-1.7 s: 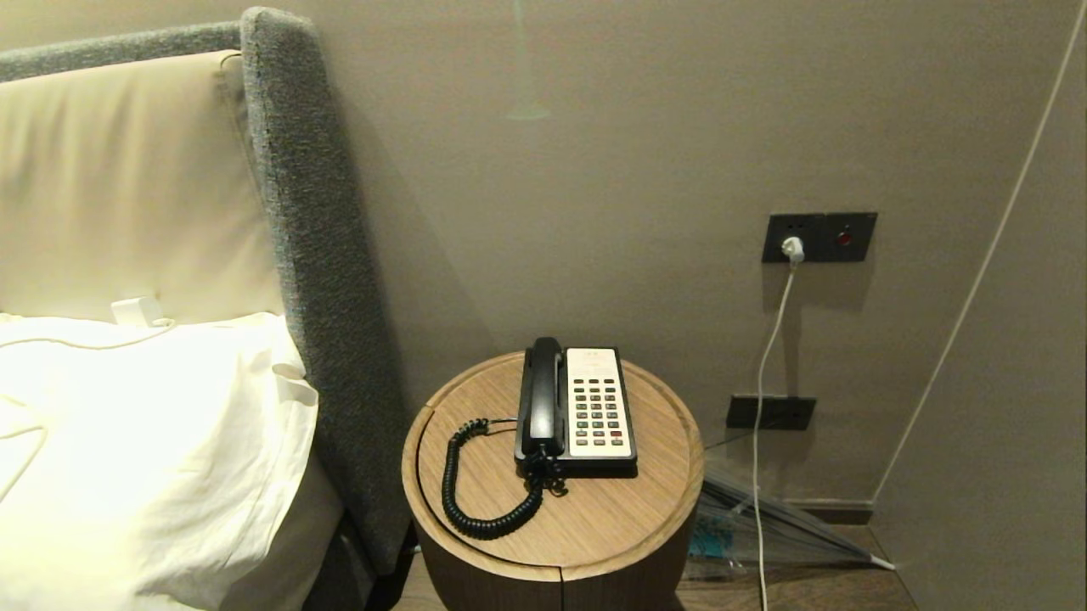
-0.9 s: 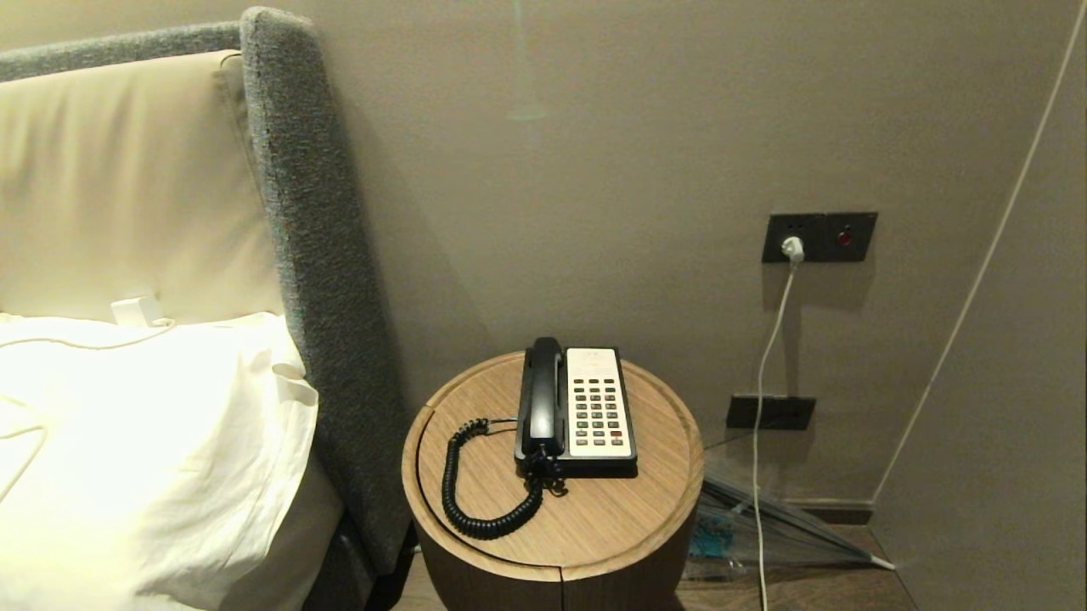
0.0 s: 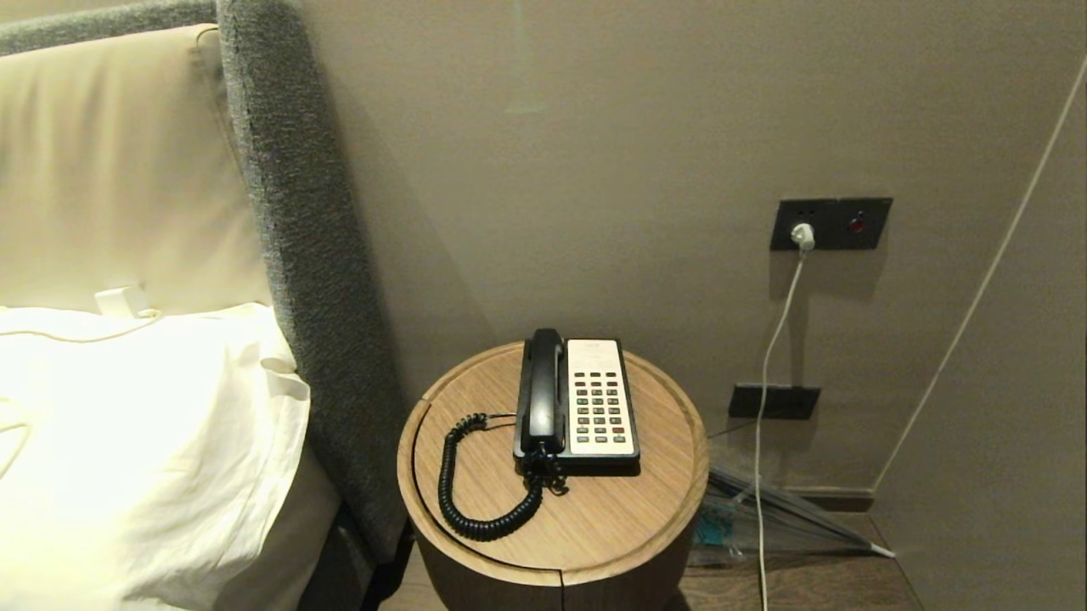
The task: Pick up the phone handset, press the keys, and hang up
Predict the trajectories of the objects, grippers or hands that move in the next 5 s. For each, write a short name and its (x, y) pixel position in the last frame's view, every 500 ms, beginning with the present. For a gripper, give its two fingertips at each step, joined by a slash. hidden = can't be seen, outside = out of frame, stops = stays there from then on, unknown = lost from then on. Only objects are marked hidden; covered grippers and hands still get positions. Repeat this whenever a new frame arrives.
black phone handset: (543, 390) (543, 380) (543, 371) (542, 363) stops
robot's left gripper: outside outside outside outside outside outside outside (220, 157)/(222, 154) (434, 227)/(463, 217) (439, 299)/(517, 305) (474, 318)/(569, 339)

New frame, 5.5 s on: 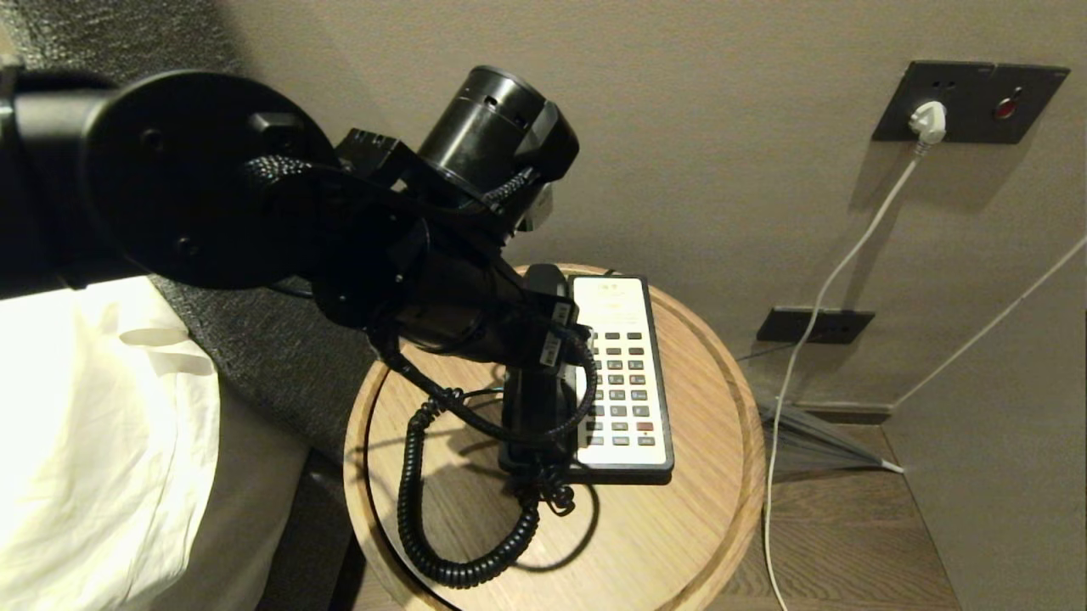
black phone handset: (542, 362) (542, 362) (542, 362) (542, 362) (542, 362) (542, 362) (542, 362) (537, 362) (526, 357) (515, 349) (506, 341)
robot's left gripper: (487, 325)/(587, 349) (481, 335)/(586, 347) (483, 343)/(590, 349) (474, 351)/(579, 365) (487, 348)/(594, 363) (505, 352)/(575, 362) (520, 355)/(561, 360) (515, 350)/(557, 356) (510, 343)/(552, 347) (501, 335)/(545, 339) (492, 324)/(537, 327)

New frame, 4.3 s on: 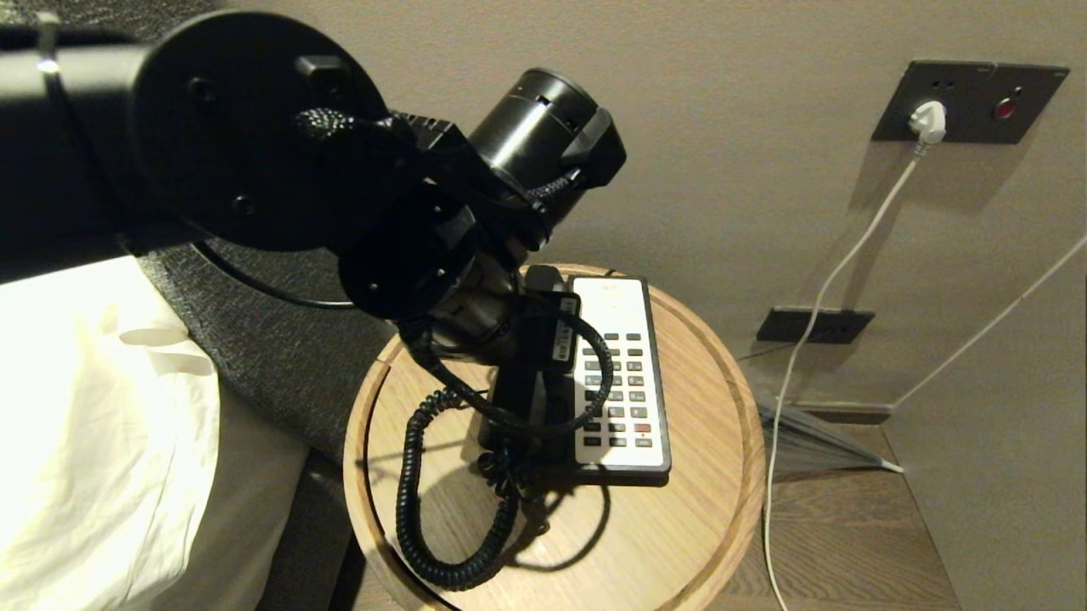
black phone handset: (520, 353) (510, 345) (501, 337) (480, 320) (470, 300) (478, 297) (482, 283) (486, 271) (481, 261) (448, 254) (374, 266)
robot's left gripper: (504, 340)/(547, 345) (497, 330)/(541, 334) (484, 319)/(530, 320) (471, 306)/(519, 305) (466, 293)/(514, 289) (474, 289)/(522, 285) (481, 276)/(529, 271) (485, 266)/(533, 260) (489, 259)/(536, 252) (458, 240)/(506, 229) (387, 231)/(435, 213)

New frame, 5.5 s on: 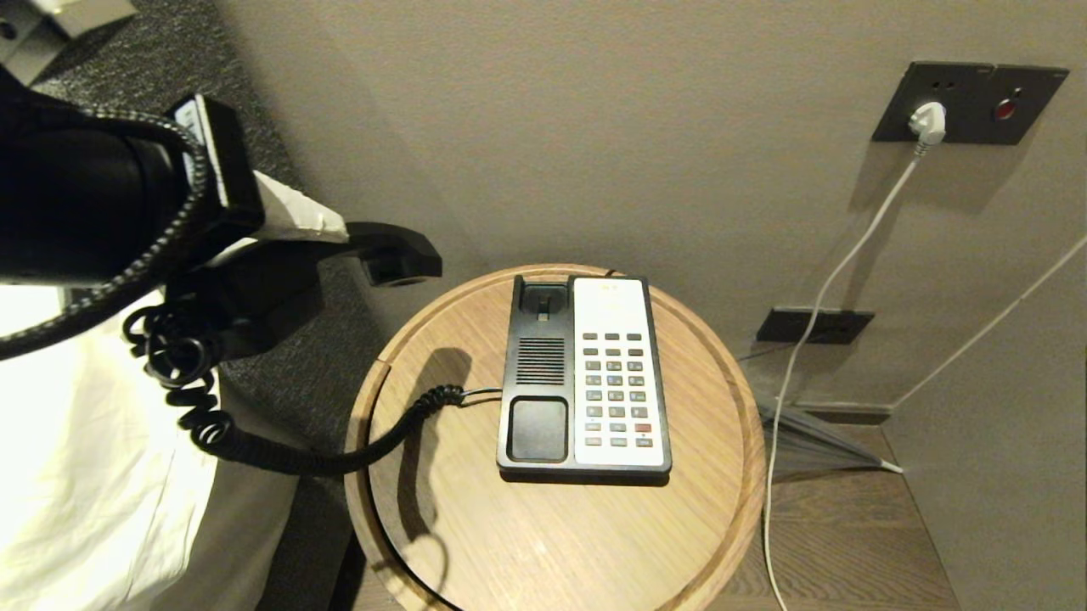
black phone handset: (306, 278) (215, 268) (149, 232) (142, 252) (140, 233) (98, 259) (86, 267) (83, 268) (80, 268) (94, 287) (104, 293)
robot's left gripper: (290, 249)/(338, 224) (196, 243)/(238, 201) (107, 220)/(133, 154) (91, 239)/(108, 171) (113, 223)/(114, 153) (32, 271)/(14, 197) (16, 287)/outside (8, 283)/outside (11, 292)/outside (27, 303)/outside (43, 309)/(9, 236)
robot's right gripper: outside outside outside outside outside outside outside outside outside (1053, 286)/(1054, 287) (713, 222)/(715, 222)

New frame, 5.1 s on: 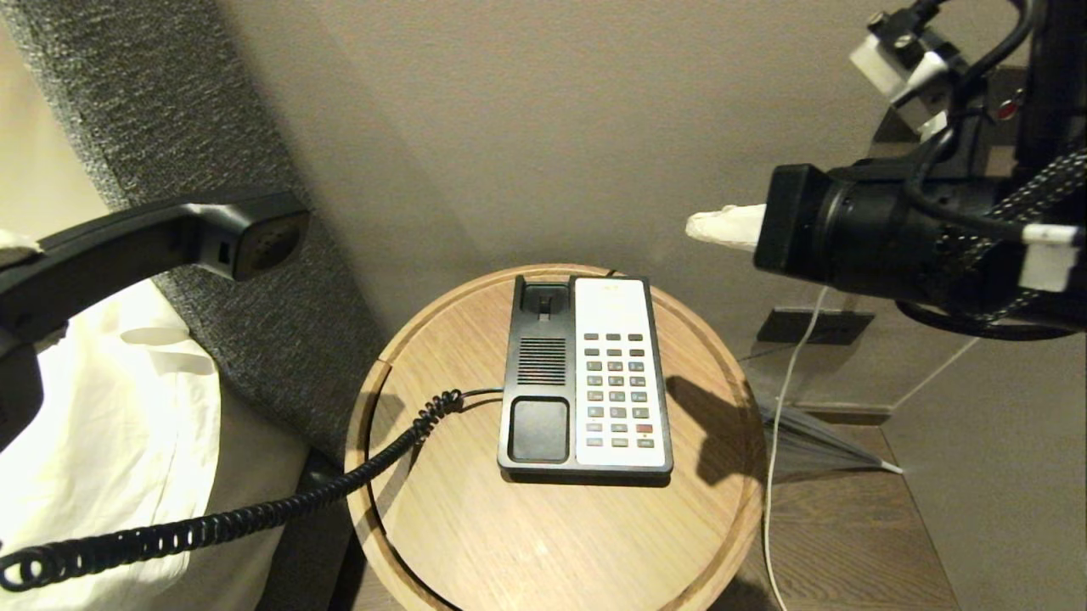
black phone handset: (105, 294) (114, 305) (115, 311) (118, 314) (118, 316) (116, 315) (114, 314) (114, 322) (115, 328) (115, 334) (115, 338)
robot's left gripper: (44, 307)/(10, 234) (54, 317)/(22, 246) (59, 321)/(29, 252) (64, 326)/(35, 258) (64, 326)/(35, 258) (62, 328)/(33, 259) (57, 329)/(26, 260) (58, 337)/(29, 269) (57, 341)/(27, 274) (60, 348)/(32, 282) (61, 352)/(33, 287)
robot's right gripper: (695, 226)/(697, 226) (649, 319)/(652, 319) (641, 357)/(643, 356) (627, 361)/(629, 360) (619, 362)/(621, 362) (613, 355)/(615, 355) (613, 360)/(615, 359) (617, 363)/(619, 363) (625, 348)/(627, 347) (630, 374)/(632, 374) (624, 373)/(626, 372)

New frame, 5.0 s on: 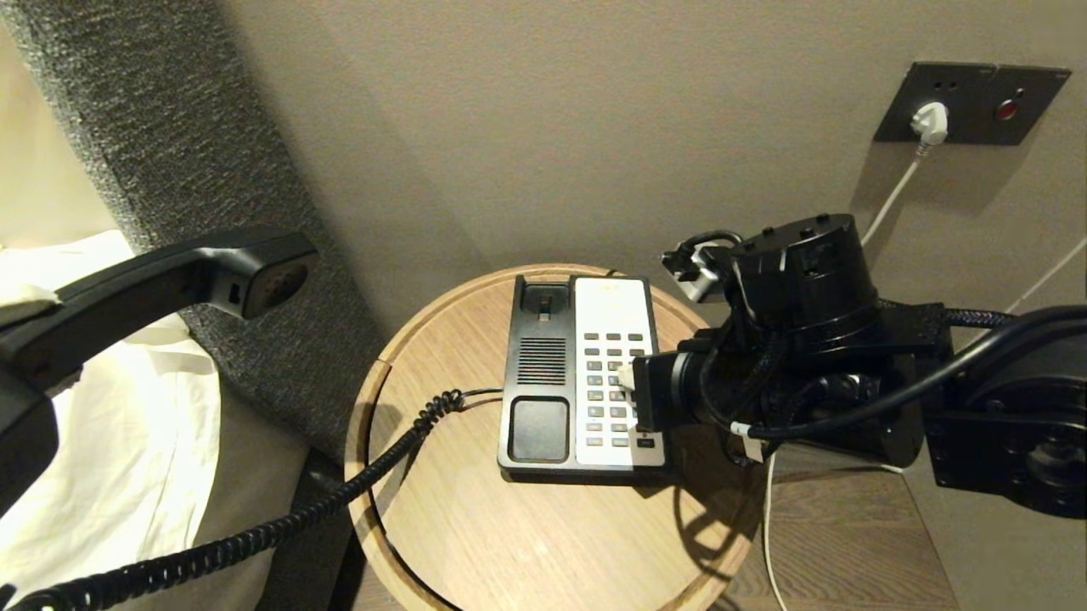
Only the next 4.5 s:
black phone handset: (115, 338) (116, 338) (119, 343) (122, 345) (122, 348) (123, 357) (126, 366) (129, 372) stops
robot's left gripper: (61, 352)/(33, 287) (61, 353)/(33, 287) (64, 355)/(37, 291) (67, 357)/(38, 292) (69, 364)/(41, 301) (70, 369)/(42, 306) (75, 378)/(49, 317) (78, 381)/(53, 320) (78, 383)/(53, 323) (71, 385)/(44, 324)
robot's right gripper: (624, 373)/(626, 372) (620, 378)/(622, 378) (622, 383)/(624, 383) (624, 379)/(626, 378) (637, 389)/(639, 389) (647, 403)/(649, 402) (652, 411)/(654, 410) (652, 433)/(654, 432) stops

